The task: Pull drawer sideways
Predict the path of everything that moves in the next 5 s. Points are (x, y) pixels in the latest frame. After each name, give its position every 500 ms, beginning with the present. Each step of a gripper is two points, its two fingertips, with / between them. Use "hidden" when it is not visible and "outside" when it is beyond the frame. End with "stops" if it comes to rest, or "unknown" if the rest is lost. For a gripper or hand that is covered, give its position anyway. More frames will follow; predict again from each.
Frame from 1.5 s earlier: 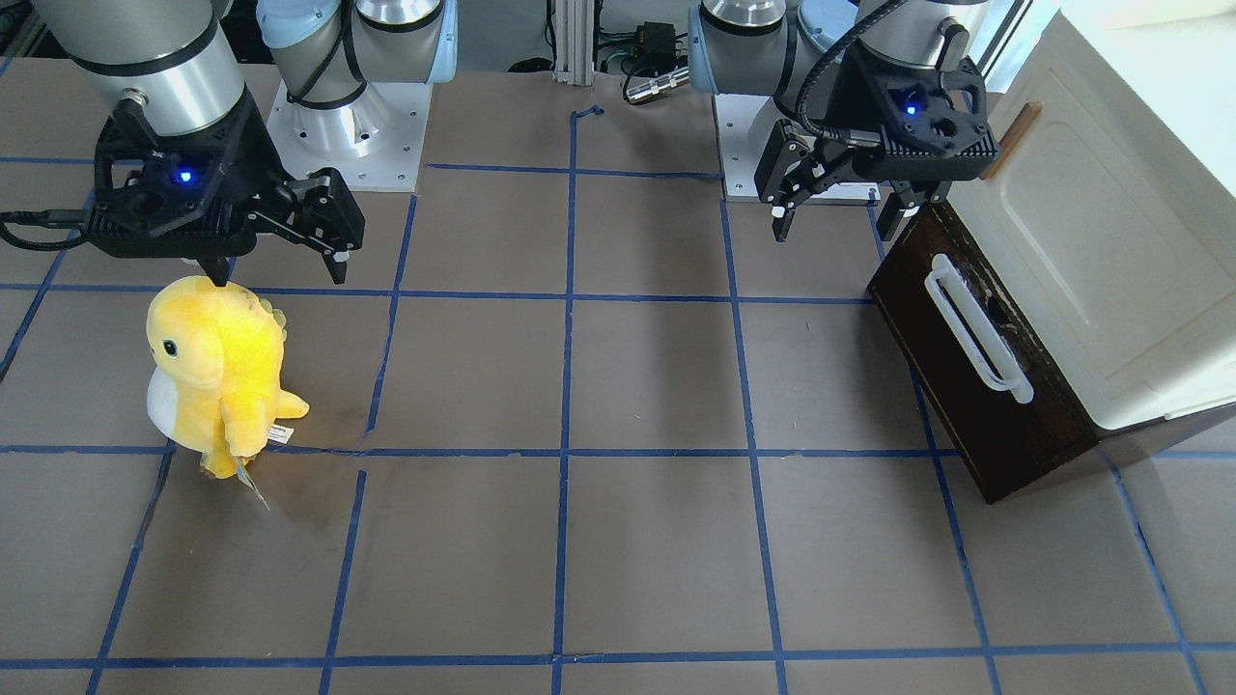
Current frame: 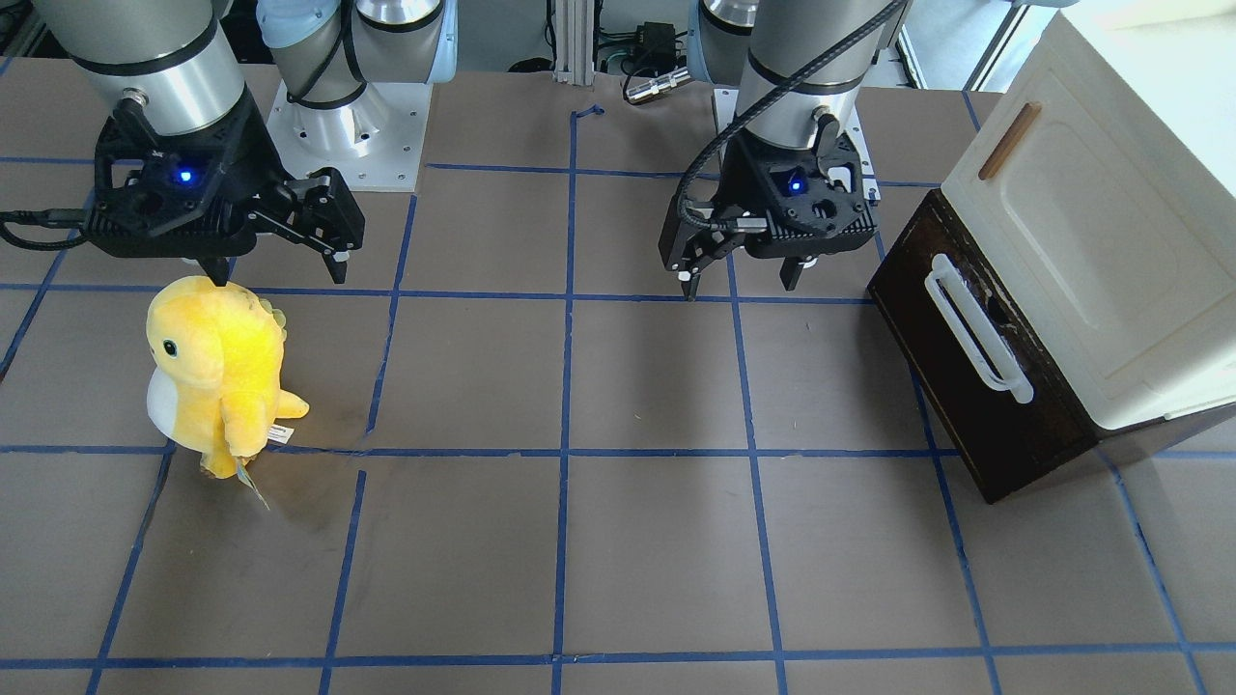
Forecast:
robot's left gripper: (785, 283)/(695, 293) (770, 311)/(689, 336) (857, 301)/(783, 337) (905, 291)/(838, 327) (935, 289)/(870, 322) (960, 303)/(898, 334) (975, 315)/(915, 343) (986, 318)/(927, 343) (992, 321)/(936, 344) (988, 325)/(945, 342) (986, 326)/(951, 340)

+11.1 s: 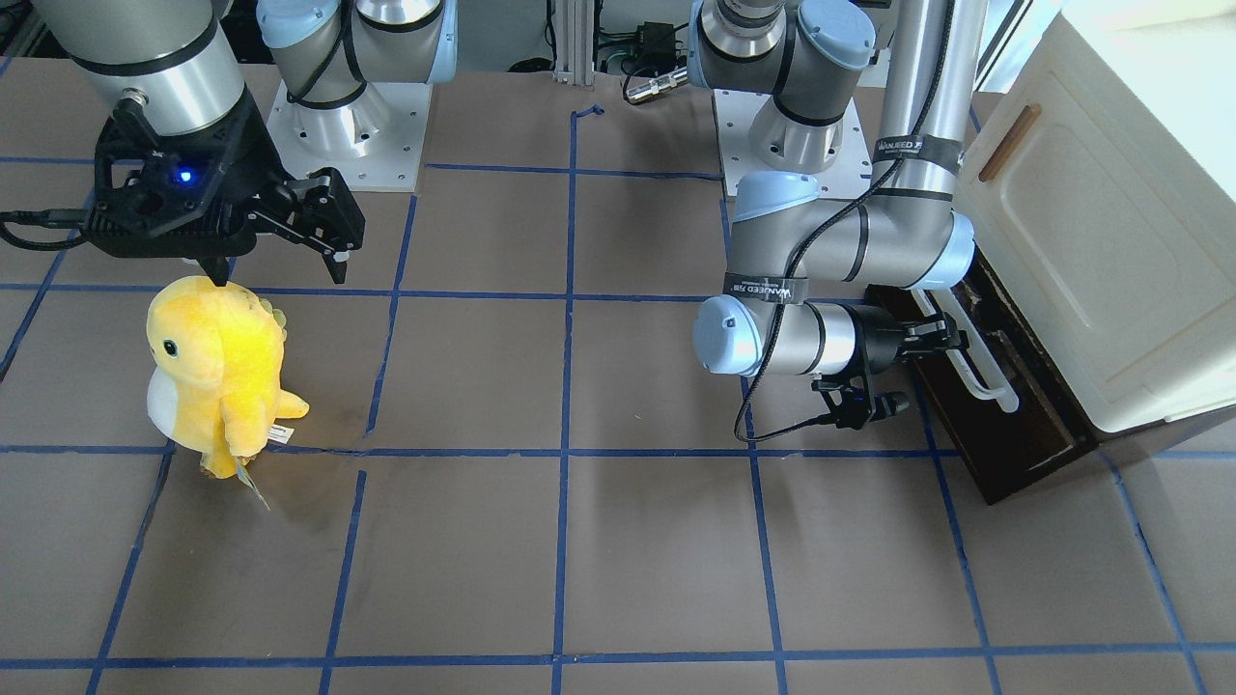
dark brown drawer with white handle: (1014, 340) (1010, 342) (1003, 344) (994, 346) (985, 348) (971, 351) stops
robot's left gripper: (965, 339)/(951, 344) (962, 340)/(947, 344) (951, 343)/(936, 348) (939, 347)/(925, 352) (928, 350)/(913, 355) (908, 355)/(894, 360) (904, 356)/(890, 361) (903, 356)/(887, 361) (910, 353)/(876, 365) (845, 347)/(805, 359) (762, 330)/(715, 334)

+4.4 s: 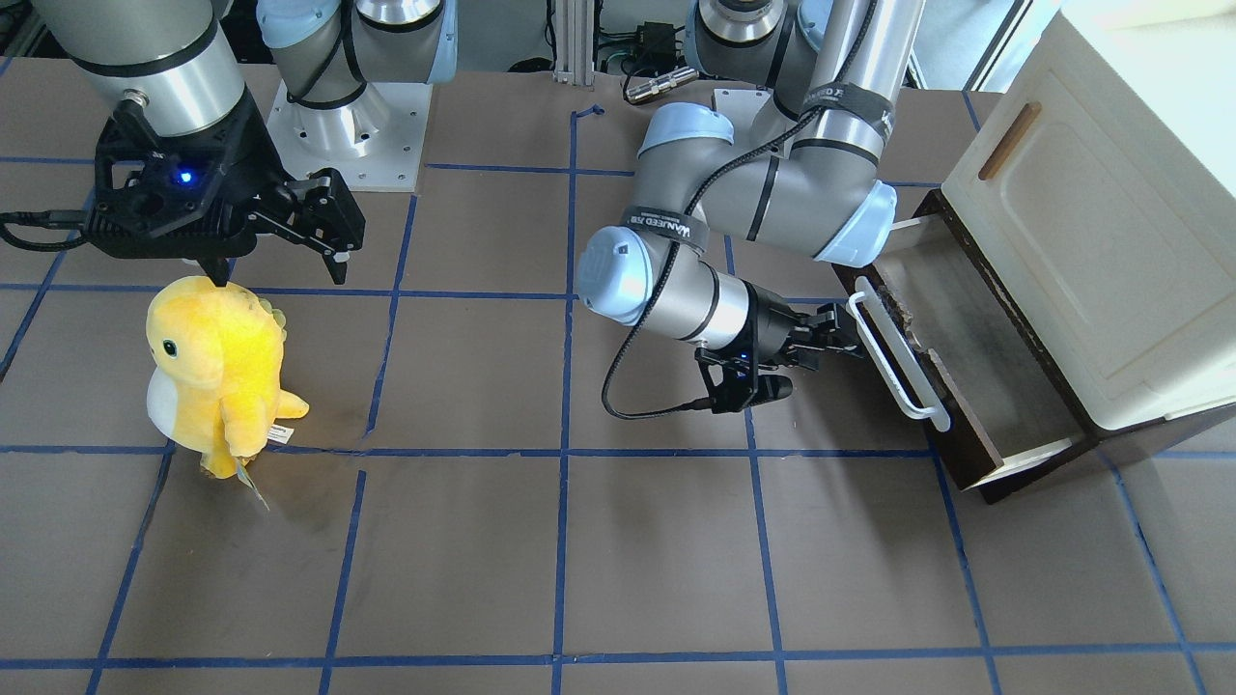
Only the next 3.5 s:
robot's left gripper: (858, 349)/(818, 361) (765, 333)/(720, 338) (788, 290)/(727, 291) (846, 242)/(751, 241) (860, 259)/(765, 256) (893, 233)/(800, 233) stops

